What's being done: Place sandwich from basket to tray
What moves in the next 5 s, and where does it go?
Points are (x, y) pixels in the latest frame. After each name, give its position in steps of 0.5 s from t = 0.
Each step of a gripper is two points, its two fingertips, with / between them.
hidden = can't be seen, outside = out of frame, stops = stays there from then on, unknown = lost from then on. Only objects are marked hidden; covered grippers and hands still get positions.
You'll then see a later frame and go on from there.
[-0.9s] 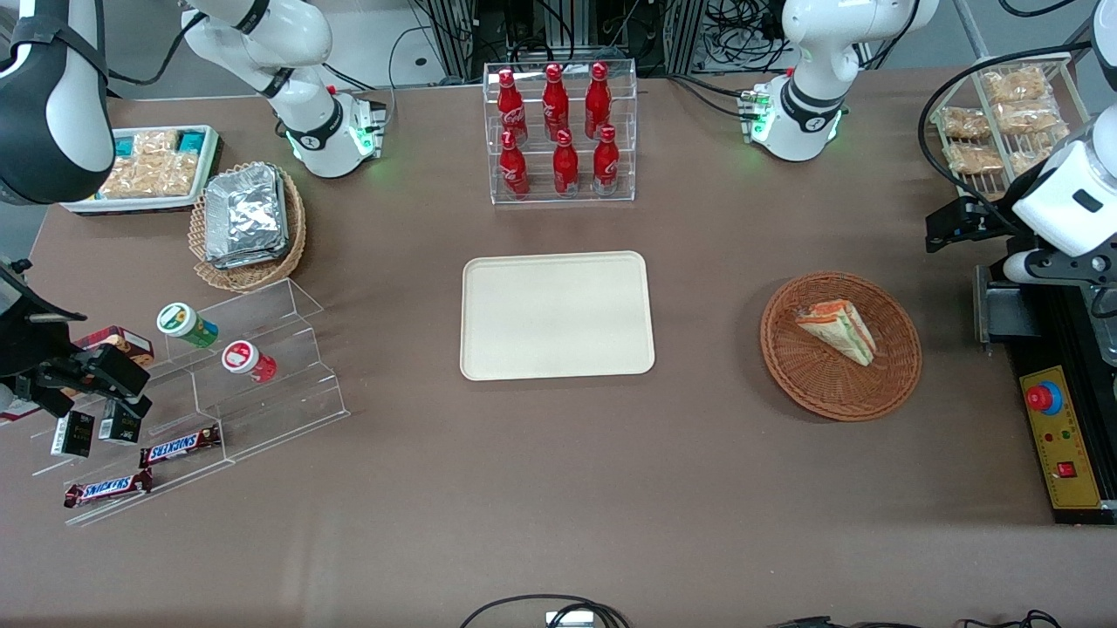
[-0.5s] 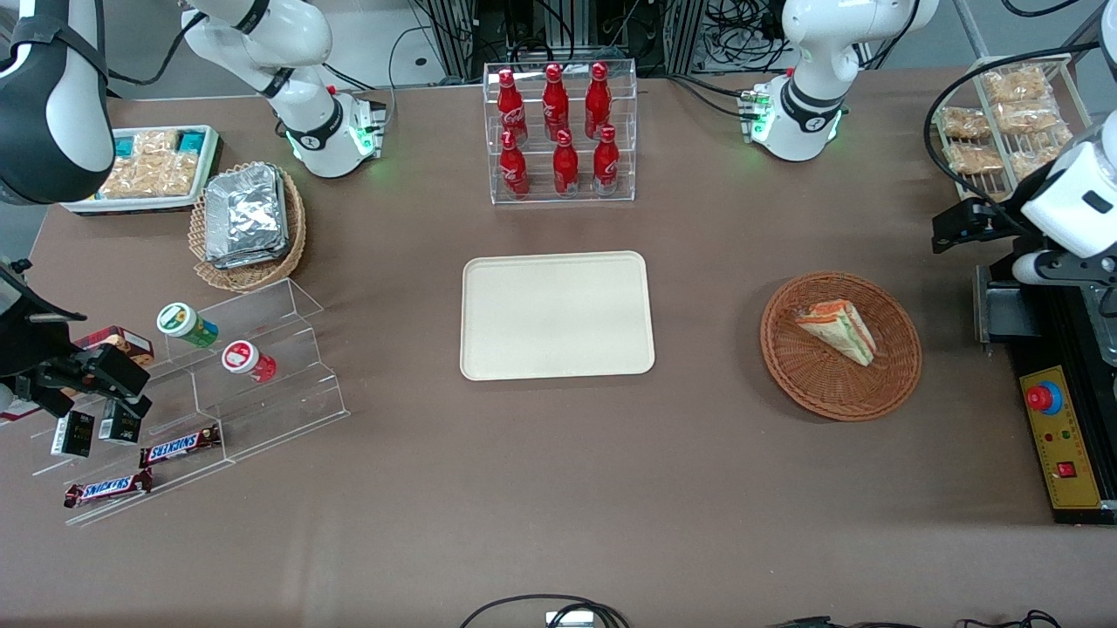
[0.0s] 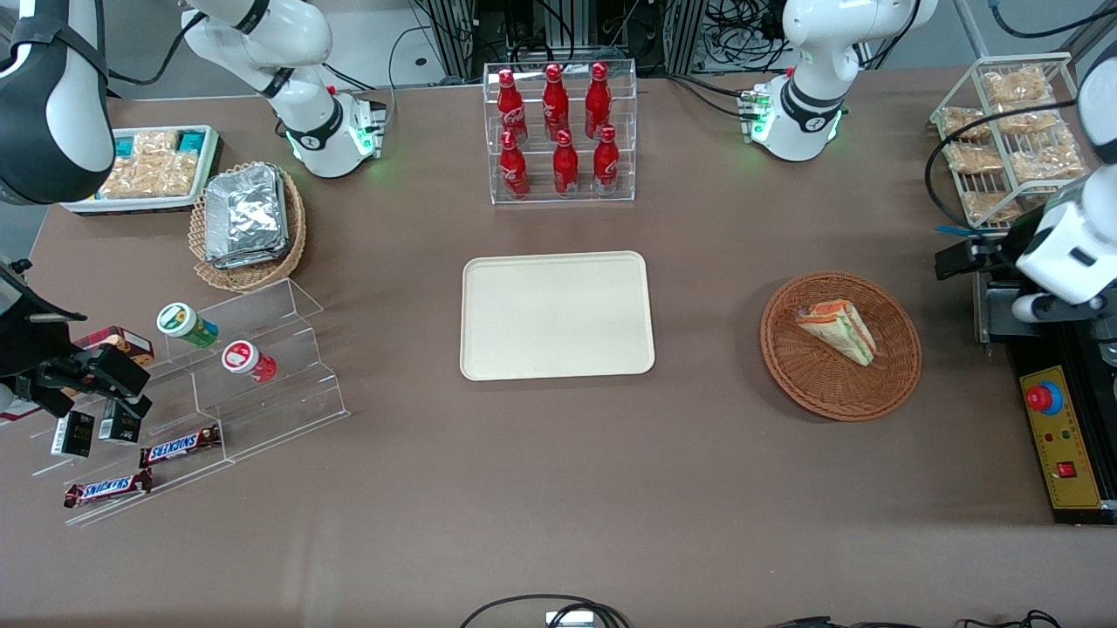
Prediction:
wrapped triangular sandwich: (840, 330) (840, 330) (840, 330) (840, 330) (840, 330) (841, 328) (842, 326) (830, 325) (776, 326) (718, 316) (660, 312)
gripper: (941, 273)/(1008, 267) (903, 300)/(956, 280) (864, 317)/(904, 288) (846, 325)/(880, 296) (832, 336)/(862, 307) (825, 338)/(849, 311) (834, 332)/(845, 321) (829, 318)/(837, 312) (764, 310)/(774, 306) (705, 292)/(716, 291) (648, 287)/(659, 287)

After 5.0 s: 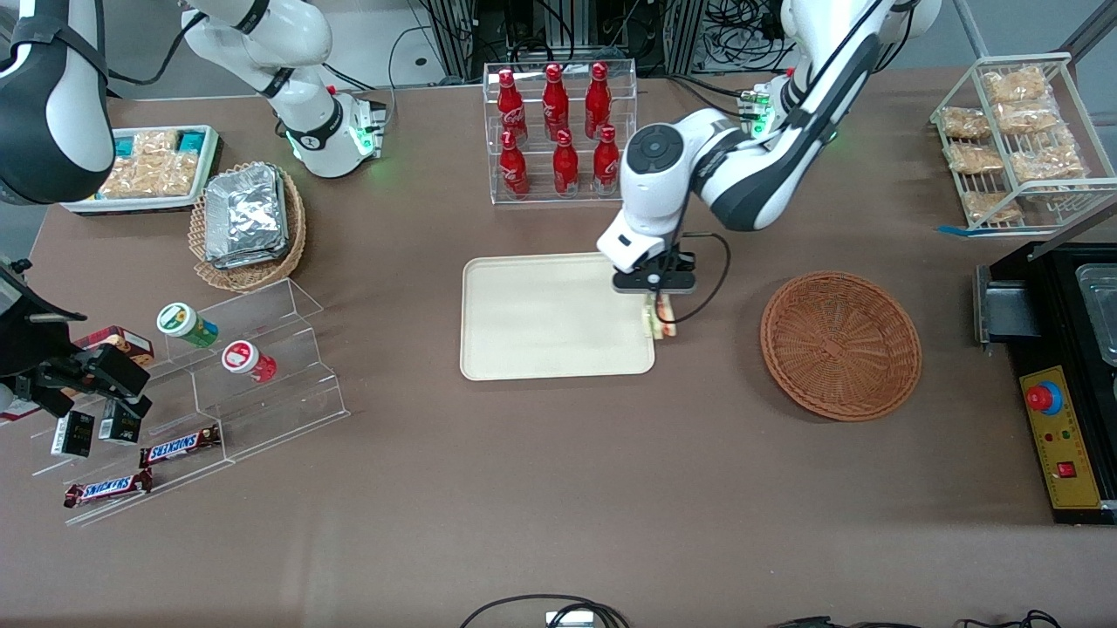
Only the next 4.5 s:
wrapped triangular sandwich: (660, 312) (630, 305) (623, 299) (617, 294) hidden (614, 291) stops
gripper: (648, 287)/(659, 287) (621, 286)/(631, 287) (610, 282)/(619, 283) (597, 288)/(629, 290) (596, 317)/(643, 314) (611, 342)/(660, 333) (657, 364)/(707, 347) (756, 374)/(810, 353) (873, 331)/(936, 318) (925, 298)/(994, 294)

